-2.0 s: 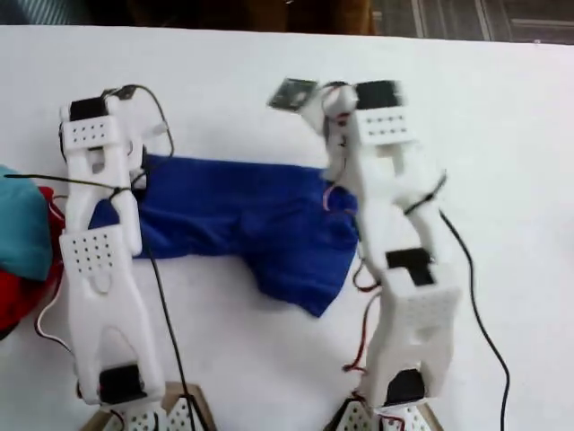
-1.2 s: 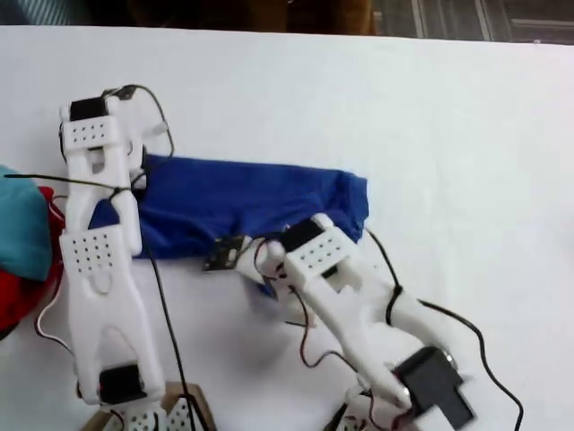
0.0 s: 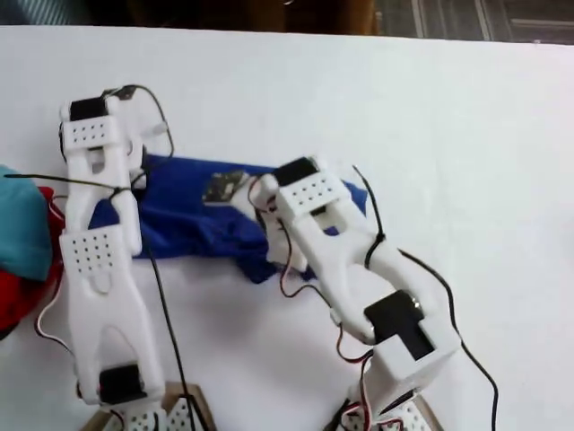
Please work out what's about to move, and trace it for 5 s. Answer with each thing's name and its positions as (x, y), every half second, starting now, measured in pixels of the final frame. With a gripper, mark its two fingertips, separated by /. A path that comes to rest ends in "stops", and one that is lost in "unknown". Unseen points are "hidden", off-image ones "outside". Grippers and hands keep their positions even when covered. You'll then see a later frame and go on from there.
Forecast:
dark blue shirt: (233, 213) (227, 208) (225, 207) (224, 204) (224, 205) (225, 207) (225, 207) (225, 207) (224, 205) (218, 207) (224, 207)
right gripper: (295, 271)/(304, 267) (294, 237)/(303, 233) (292, 222)/(301, 218) (286, 206)/(295, 203) (283, 201)/(292, 197) (303, 194)/(312, 192) (294, 245)/(303, 241) (273, 244)/(282, 239) (258, 224)/(267, 218) (238, 239)/(246, 233) (274, 209)/(283, 206)

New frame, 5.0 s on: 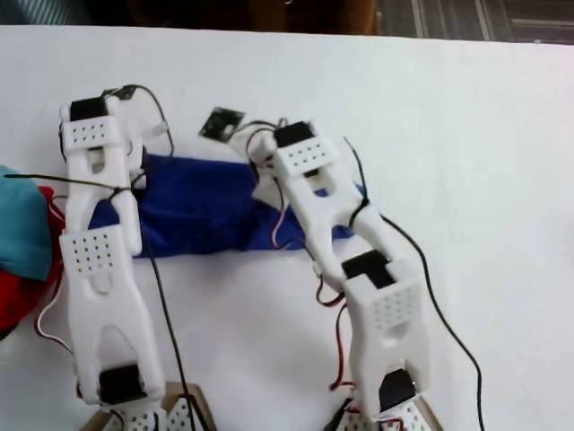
left gripper: (137, 202)/(123, 204) (137, 202)/(123, 204) (137, 202)/(123, 204) (137, 202)/(123, 204) (137, 202)/(123, 204) (137, 202)/(123, 204) (134, 202)/(119, 203) (128, 201)/(111, 202) (127, 195)/(107, 198) (130, 187)/(104, 191) (132, 179)/(101, 184)
right gripper: (274, 209)/(283, 206) (277, 196)/(286, 192) (266, 216)/(275, 213) (248, 225)/(257, 220) (256, 203)/(265, 199) (276, 188)/(285, 184) (271, 203)/(280, 199) (252, 225)/(261, 221) (244, 234)/(253, 229) stops

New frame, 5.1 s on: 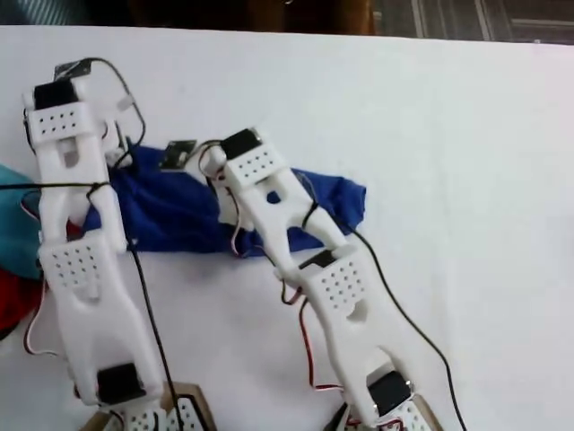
left gripper: (133, 177)/(100, 182) (127, 206)/(97, 210) (123, 230)/(95, 232) stops
right gripper: (245, 232)/(254, 227) (245, 231)/(254, 226) (244, 229)/(253, 224) (241, 222)/(250, 218) (243, 209)/(252, 205) (277, 186)/(286, 183) (306, 188)/(315, 186) (317, 207)/(326, 204) (316, 203)/(325, 201) (311, 204)/(320, 201) (304, 217)/(313, 213)

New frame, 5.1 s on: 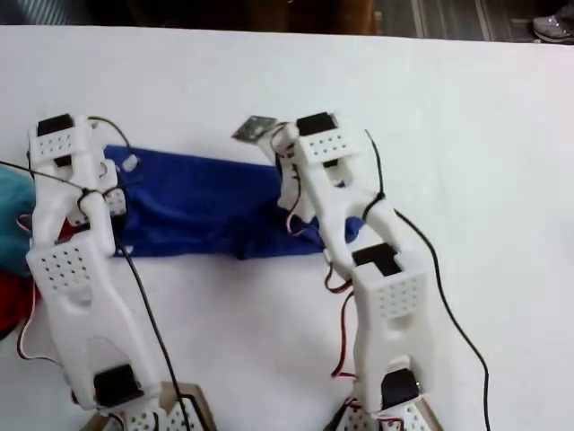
left gripper: (122, 231)/(94, 233) (122, 231)/(94, 233) (122, 231)/(94, 233) (122, 231)/(94, 233) (122, 231)/(94, 233) (122, 231)/(94, 233) (122, 231)/(94, 233) (121, 231)/(92, 233) (118, 232)/(88, 235) (115, 233)/(83, 236) (114, 232)/(77, 238)
right gripper: (303, 219)/(312, 215) (318, 209)/(327, 206) (320, 221)/(329, 218) (321, 204)/(330, 202) (324, 178)/(333, 177) (307, 173)/(316, 172) (269, 212)/(278, 208) (257, 232)/(266, 228) (264, 217)/(273, 213) (270, 202)/(279, 198) (280, 193)/(289, 189)

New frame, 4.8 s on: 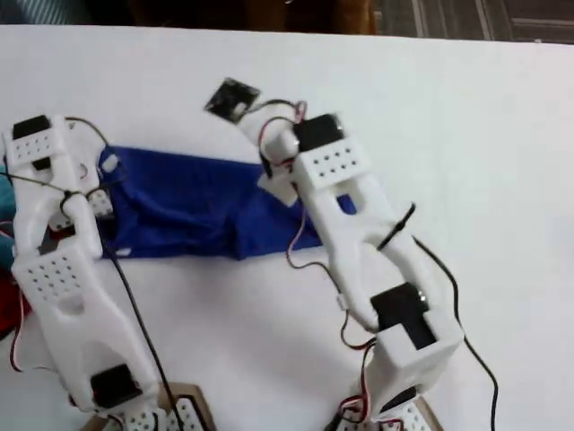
dark blue shirt: (220, 207) (219, 207) (219, 207) (219, 207) (220, 210) (222, 210) (248, 209) (280, 206) (292, 207) stops
left gripper: (113, 233)/(81, 237) (112, 228)/(72, 236) (103, 211)/(69, 219) (109, 207)/(77, 216) (111, 217)/(95, 221) (113, 197)/(104, 199) (193, 178)/(183, 177) (294, 191)/(286, 188) (340, 211)/(332, 206) (350, 219)/(330, 202) (277, 189)/(250, 181)
right gripper: (274, 193)/(283, 189) (283, 193)/(292, 189) (284, 194)/(293, 190) (285, 193)/(294, 190) (285, 187)/(294, 183) (312, 177)/(321, 175) (357, 166)/(366, 166) (393, 174)/(402, 175) (410, 179)/(419, 181) (416, 180)/(425, 182) (377, 186)/(386, 187)

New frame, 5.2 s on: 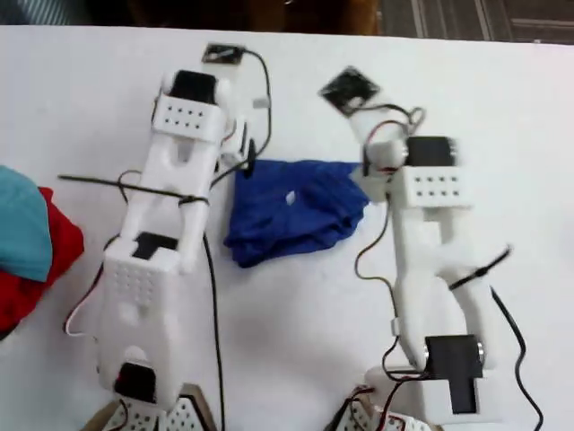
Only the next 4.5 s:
left gripper: (248, 177)/(218, 172) (238, 185)/(209, 182) (239, 184)/(210, 181) (238, 184)/(210, 181) (237, 185)/(209, 181) (236, 185)/(208, 181) (234, 185)/(206, 181) stops
right gripper: (361, 189)/(370, 189) (325, 173)/(334, 171) (313, 171)/(322, 170) (317, 187)/(326, 186) (327, 189)/(336, 188) (345, 213)/(354, 211) (359, 238)/(368, 236) (330, 191)/(339, 189) (328, 197)/(337, 195) (342, 205)/(351, 203)

